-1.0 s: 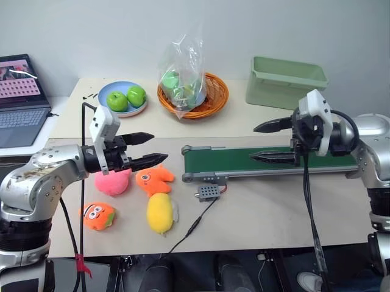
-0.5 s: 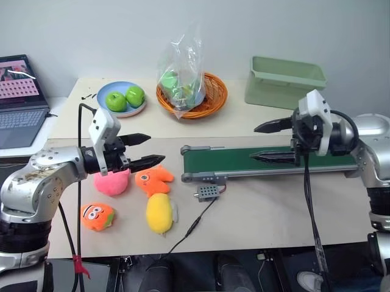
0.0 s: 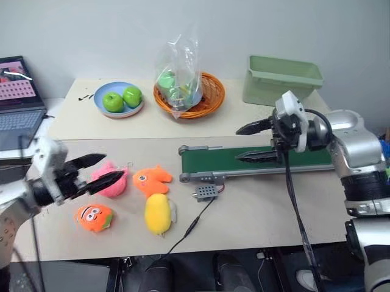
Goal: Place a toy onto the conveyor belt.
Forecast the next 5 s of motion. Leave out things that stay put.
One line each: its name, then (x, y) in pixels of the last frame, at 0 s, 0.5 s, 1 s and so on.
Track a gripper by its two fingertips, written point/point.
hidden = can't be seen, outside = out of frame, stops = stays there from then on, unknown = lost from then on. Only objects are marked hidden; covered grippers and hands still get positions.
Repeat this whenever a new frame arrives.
round orange plush with face and green leaf: (97, 217) (97, 217) (97, 217) (101, 215) (138, 145) (184, 150) (197, 151) (204, 159) (235, 158) (271, 156) (305, 155)
left gripper: (107, 155)/(125, 172) (81, 201)/(105, 210) (89, 206)/(108, 216) (96, 206)/(104, 214) (132, 133)/(139, 146) (183, 139)/(185, 151) (198, 139)/(198, 150) (207, 143)/(214, 161) (210, 125)/(216, 150) (166, 142)/(178, 165) (166, 144)/(180, 166)
right gripper: (235, 133)/(235, 158) (225, 133)/(227, 157) (233, 131)/(235, 156) (236, 130)/(237, 156) (240, 131)/(241, 157) (260, 137)/(255, 162) (267, 140)/(261, 166) (270, 140)/(263, 167) (271, 138)/(263, 164) (261, 130)/(255, 156) (251, 131)/(248, 157)

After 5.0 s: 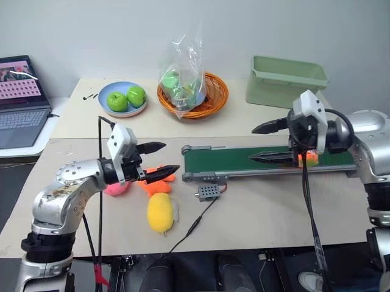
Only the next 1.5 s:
round orange plush with face and green leaf: (305, 155) (334, 153) hidden hidden
left gripper: (166, 144)/(180, 166) (167, 138)/(181, 158) (167, 137)/(181, 156) (168, 136)/(182, 155)

